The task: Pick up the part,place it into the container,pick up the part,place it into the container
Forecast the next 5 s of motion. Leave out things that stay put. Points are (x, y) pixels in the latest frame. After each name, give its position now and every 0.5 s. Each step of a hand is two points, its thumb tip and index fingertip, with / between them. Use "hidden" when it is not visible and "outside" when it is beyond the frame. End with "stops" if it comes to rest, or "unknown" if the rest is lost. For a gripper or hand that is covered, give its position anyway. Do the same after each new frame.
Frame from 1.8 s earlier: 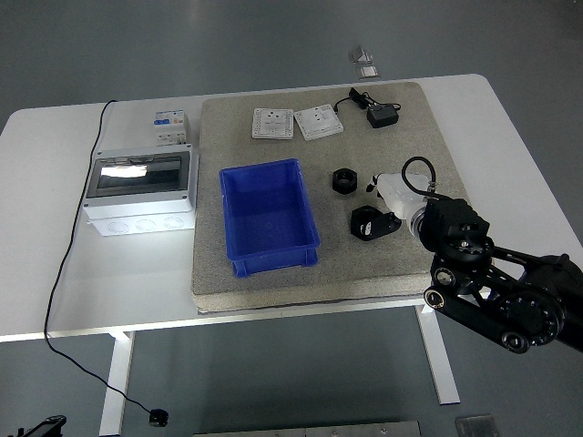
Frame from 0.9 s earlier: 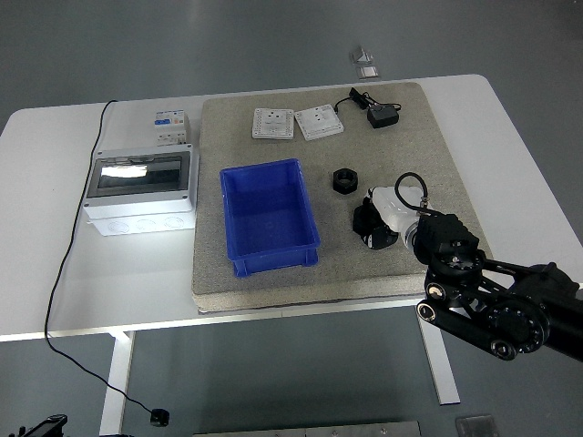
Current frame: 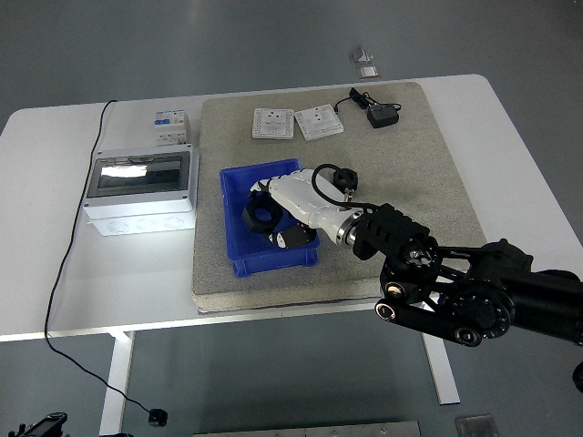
large black hex nut: (262, 215) (270, 208) (264, 201) stops
white five-fingered robot hand: (271, 238)/(251, 193) (271, 233)/(255, 169) (303, 157)/(308, 95) (338, 175)/(345, 127) (348, 194)/(356, 153) (334, 210)/(339, 167) (334, 217)/(337, 174) (342, 212)/(345, 174) (347, 207)/(352, 174) (343, 209)/(349, 176) (340, 212)/(345, 178)

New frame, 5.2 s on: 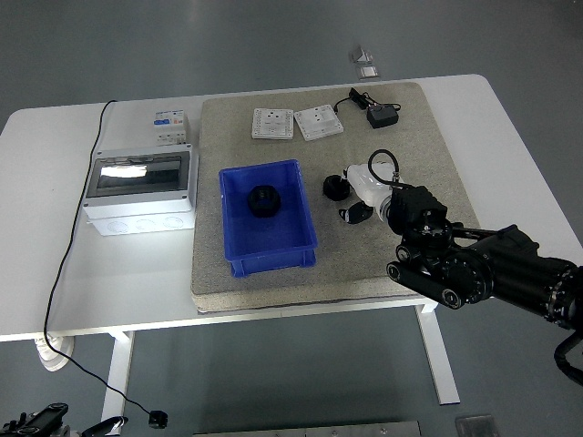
small black hex nut: (336, 188) (335, 188) (335, 188) (335, 190) (332, 195) (329, 201) (328, 196) (322, 157) (275, 182) (263, 214) (263, 234)
white five-fingered robot hand: (340, 213)/(343, 178) (358, 203)/(357, 177) (347, 198)/(345, 161) (337, 206)/(332, 158) (335, 214)/(330, 175) (333, 220)/(329, 185) (332, 214)/(328, 180) (325, 177)/(322, 140) (284, 206)/(274, 164) (268, 214)/(261, 164) (314, 136)/(338, 72)

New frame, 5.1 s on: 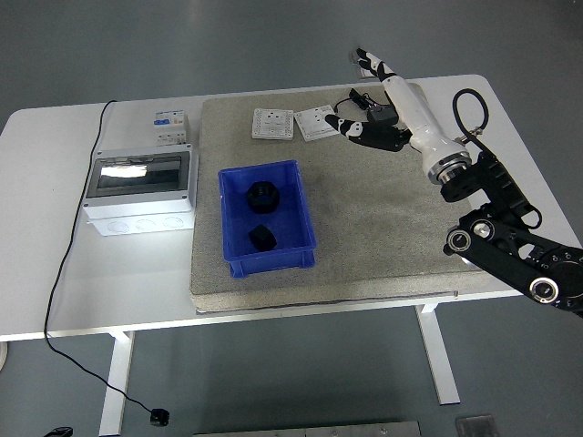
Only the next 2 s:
white five-fingered robot hand: (326, 117)/(357, 50) (394, 203)/(389, 189) (426, 164)/(420, 184) (462, 147)/(451, 176) (474, 127)/(450, 166)

